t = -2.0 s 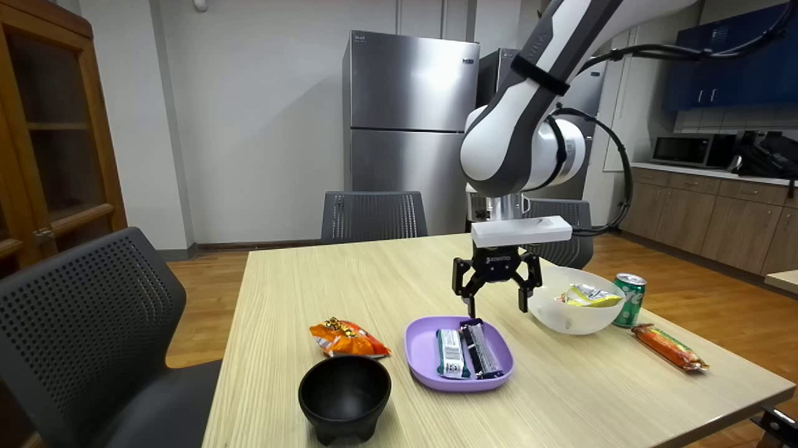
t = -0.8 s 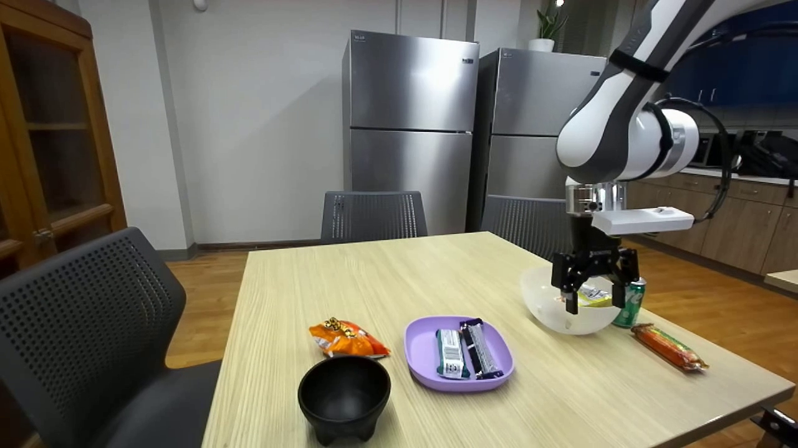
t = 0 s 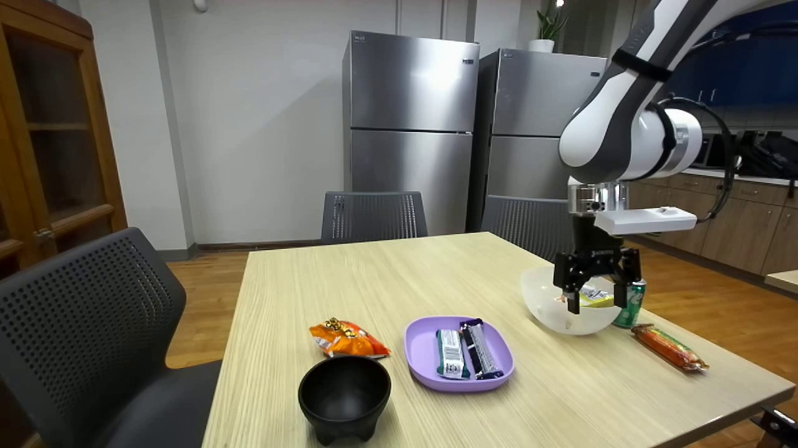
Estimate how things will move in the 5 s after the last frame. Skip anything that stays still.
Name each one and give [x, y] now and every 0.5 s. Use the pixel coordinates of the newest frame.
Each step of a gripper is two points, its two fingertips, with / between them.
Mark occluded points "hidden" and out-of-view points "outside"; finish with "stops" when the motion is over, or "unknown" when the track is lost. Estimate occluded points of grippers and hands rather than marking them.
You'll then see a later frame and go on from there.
orange snack bar: [670, 347] [670, 347] [670, 347] [670, 347] [670, 347] [670, 347] [670, 347] [668, 344] [664, 338] [661, 332] [650, 323]
gripper: [618, 306]/[577, 313] [638, 306]/[603, 313] [660, 310]/[633, 320] [671, 320]/[642, 328] [682, 335]/[651, 342] [682, 338]/[650, 345] [686, 340]/[653, 347] [678, 345]/[659, 348] [673, 345]/[659, 348] [665, 332]/[651, 335] [651, 320]/[638, 323]

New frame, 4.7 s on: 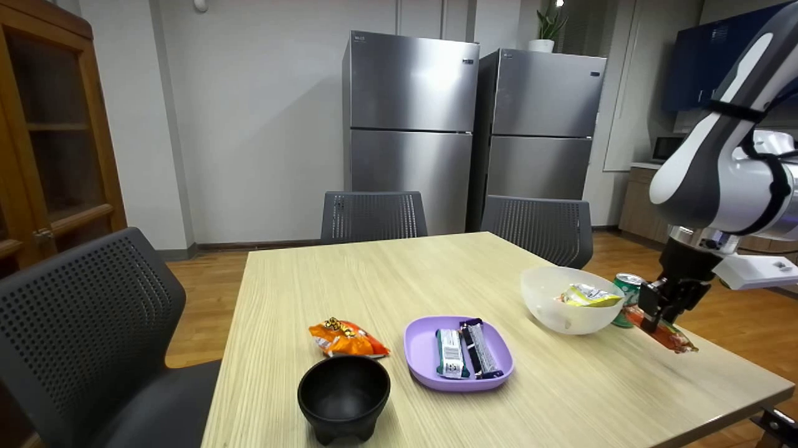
orange snack bar: [660, 330] [646, 320] [632, 310] [612, 296] [586, 292] [570, 294] [553, 296] [532, 298] [496, 303] [466, 312] [442, 324]
gripper: [662, 327]/[648, 330] [644, 319]/[631, 322] [638, 312]/[623, 313] [619, 296]/[603, 296] [594, 293]/[577, 293] [577, 294]/[559, 294] [569, 295]/[549, 297] [540, 296]/[522, 298] [503, 301]/[485, 303] [471, 311]/[453, 314] [447, 320]/[429, 324]

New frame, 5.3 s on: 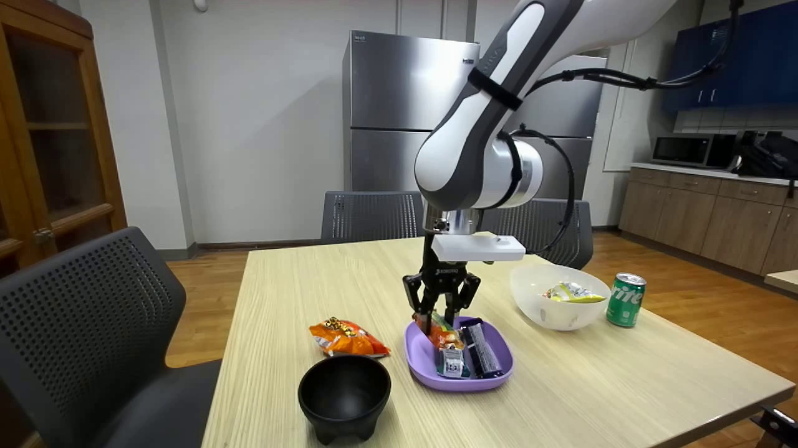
orange snack bar: [439, 333] [440, 341] [439, 347] [429, 351] stops
gripper: [446, 330]/[427, 333] [449, 339]/[429, 341] [449, 344]/[428, 346] [461, 336]/[417, 340] [473, 318]/[428, 320] [474, 323]/[429, 325] [474, 323]/[429, 325] [474, 323]/[429, 325] [452, 309]/[409, 314] [427, 298]/[383, 305] [409, 294]/[366, 302]

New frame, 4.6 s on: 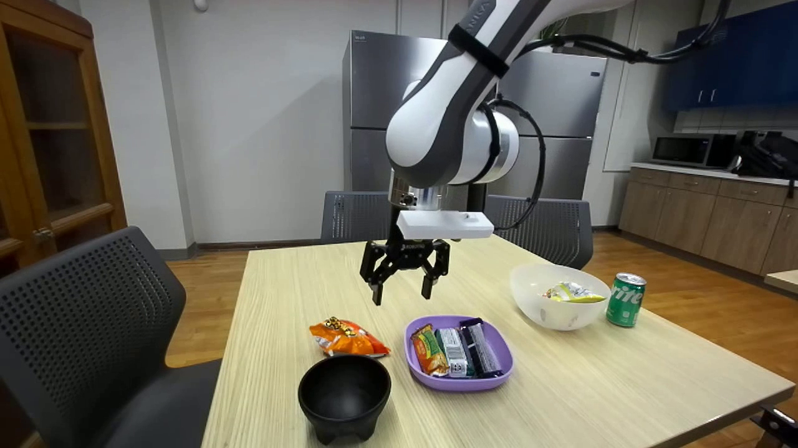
orange chip bag: [348, 340] [348, 340] [348, 340] [349, 340] [350, 341] [351, 341] [351, 340] [358, 304] [381, 275] [417, 255] [455, 250]
gripper: [423, 297]/[379, 304] [405, 294]/[363, 303] [383, 297]/[341, 310] [368, 311]/[326, 326] [358, 314]/[328, 326] [347, 324]/[341, 326] [345, 326]/[345, 326] [351, 290]/[350, 290] [373, 253]/[373, 253] [412, 238]/[412, 238] [452, 233]/[452, 233]

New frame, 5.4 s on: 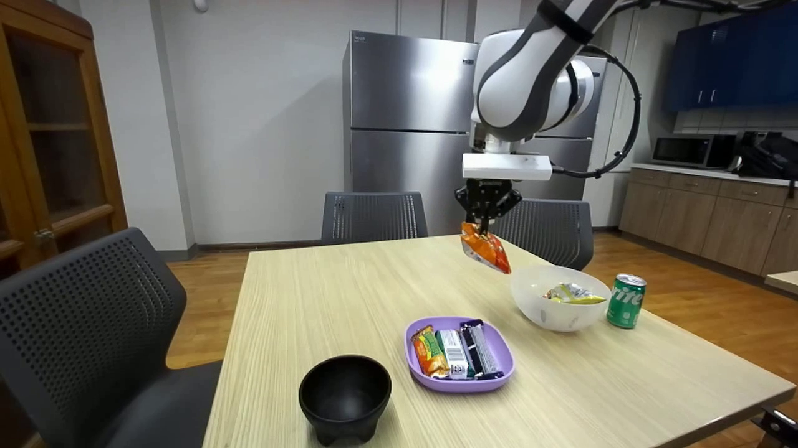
orange chip bag: [485, 249] [511, 247] [531, 258] [543, 267] [538, 270] [532, 272] stops
gripper: [482, 232]/[482, 232] [509, 230]/[509, 230] [539, 239]/[539, 239] [544, 254]/[544, 254] [534, 258]/[534, 258] [530, 260]/[529, 260] [532, 261]/[525, 260] [540, 255]/[510, 251] [561, 248]/[517, 245] [575, 252]/[529, 252] [581, 266]/[538, 269]

